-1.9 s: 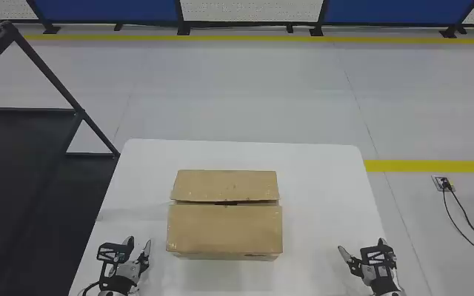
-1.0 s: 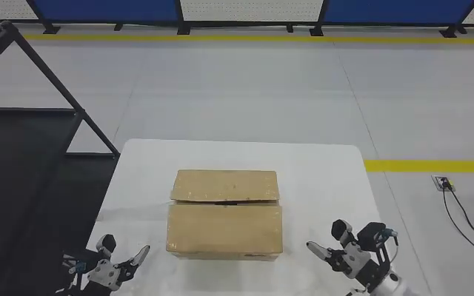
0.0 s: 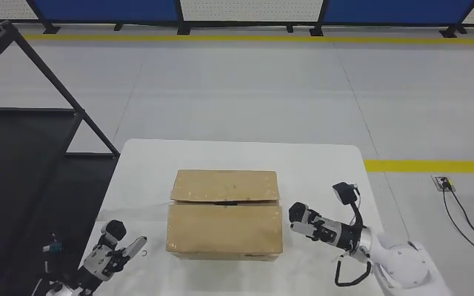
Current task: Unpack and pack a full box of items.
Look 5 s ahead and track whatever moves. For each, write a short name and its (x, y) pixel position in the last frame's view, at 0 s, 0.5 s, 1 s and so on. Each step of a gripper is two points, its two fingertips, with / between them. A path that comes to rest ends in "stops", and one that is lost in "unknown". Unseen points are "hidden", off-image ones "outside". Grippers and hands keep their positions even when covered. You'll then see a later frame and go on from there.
robot's left gripper: (116, 222)/(145, 240) (116, 223)/(144, 237) (128, 221)/(156, 242) (154, 239)/(183, 276) (152, 239)/(184, 271) (156, 240)/(188, 272) (156, 240)/(188, 272) (154, 242)/(186, 273) (156, 241)/(188, 273) (154, 243)/(187, 274) (155, 245)/(188, 277)
robot's right gripper: (293, 227)/(291, 210) (280, 227)/(278, 210) outside/(271, 251) outside/(275, 278) (305, 267)/(285, 246) (280, 208)/(269, 219) (272, 177)/(263, 195) (271, 151)/(263, 167) (268, 129)/(260, 153) (255, 126)/(258, 153) (256, 128)/(260, 156)

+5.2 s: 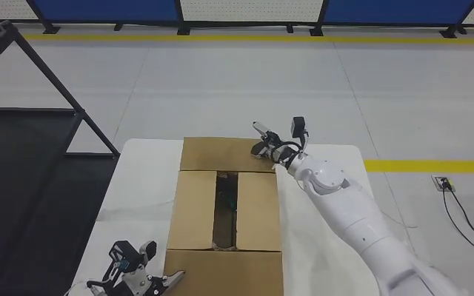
robot's left gripper: (151, 242)/(184, 274) (103, 232)/(138, 254) (105, 231)/(139, 251) (112, 232)/(146, 255) (134, 231)/(174, 257) (125, 221)/(169, 234) (96, 234)/(139, 235) (86, 244)/(128, 239) (78, 238)/(121, 232) (31, 218)/(82, 224) (153, 194)/(191, 231)
robot's right gripper: (255, 122)/(255, 149) (222, 162)/(230, 181) (213, 176)/(226, 193) (200, 184)/(216, 201) (190, 171)/(195, 190) (169, 187)/(178, 200) (196, 167)/(193, 177) (214, 163)/(209, 176) (220, 164)/(214, 177) (244, 165)/(234, 177) (305, 181)/(282, 181)

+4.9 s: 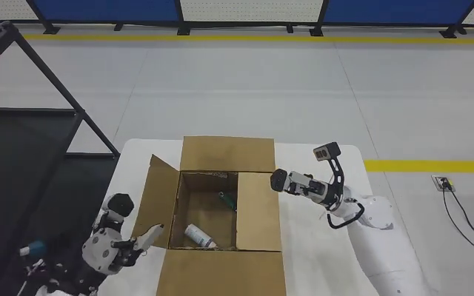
robot's left gripper: (121, 194)/(162, 229) (183, 202)/(218, 243) (210, 206)/(232, 212) (231, 213)/(256, 203) (247, 202)/(268, 197) (269, 196)/(288, 193) (279, 196)/(299, 193) (252, 185)/(261, 181) (187, 178)/(178, 181) (119, 184)/(84, 192) (104, 187)/(63, 197)
robot's right gripper: (292, 175)/(271, 178) (314, 184)/(291, 185) (325, 201)/(301, 193) (342, 220)/(316, 208) (327, 245)/(303, 222) (326, 262)/(297, 229) (293, 277)/(282, 238) (292, 249)/(295, 225) (297, 208)/(306, 202) (307, 184)/(315, 192) (291, 202)/(299, 208)

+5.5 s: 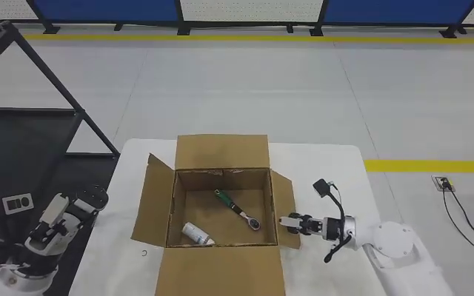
cardboard box: (221, 212) (216, 212) (216, 212) (216, 212) (216, 212) (216, 212) (216, 212) (216, 212) (215, 212) (213, 212) (211, 212)
small white bottle: (198, 235) (193, 233) (192, 233) (192, 233) (192, 233) (192, 233) (192, 233) (192, 233) (191, 233) stops
robot's left gripper: (101, 188)/(59, 198) (98, 190)/(55, 201) (80, 204)/(28, 223) (74, 209)/(19, 230) (56, 205)/outside (41, 205)/outside stops
robot's right gripper: (281, 220)/(289, 222) (277, 215)/(284, 212) (220, 215)/(246, 197) (208, 205)/(239, 191) (199, 222)/(235, 195) (198, 217)/(235, 194) (202, 221)/(238, 196) (221, 215)/(242, 198) (227, 216)/(242, 202) (233, 213)/(236, 210) (228, 210)/(229, 209)

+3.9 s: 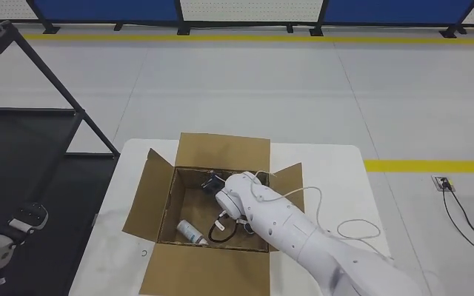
green-handled ratchet wrench: (235, 212) hidden hidden hidden hidden hidden (317, 203) (328, 201) (340, 204) (342, 211) (341, 213)
robot's right gripper: (226, 215)/(241, 202) (231, 215)/(239, 207) (230, 211)/(231, 210) (224, 208)/(225, 207) (222, 206)/(223, 205) (238, 200)/(239, 199) (294, 203)/(295, 202) (329, 203)/(331, 203) (338, 203)/(339, 204) (343, 214)/(344, 214) (335, 213)/(346, 214)

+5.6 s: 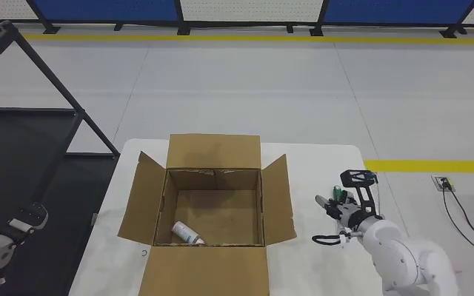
robot's left gripper: (41, 205)/outside (45, 206)/outside (53, 211)/outside (54, 207)/outside (32, 188)/outside (35, 187)/outside (64, 194)/(8, 188) (73, 195)/(23, 190) (72, 194)/(21, 190) (67, 196)/(13, 193) (62, 199)/(5, 198)
robot's right gripper: (314, 198)/(344, 198) (263, 220)/(310, 187) (221, 220)/(260, 176) (206, 220)/(240, 175) (178, 222)/(206, 183) (179, 228)/(205, 190) (187, 232)/(210, 196) (189, 245)/(207, 207) (184, 247)/(204, 208) (185, 236)/(206, 200) (191, 243)/(206, 210)

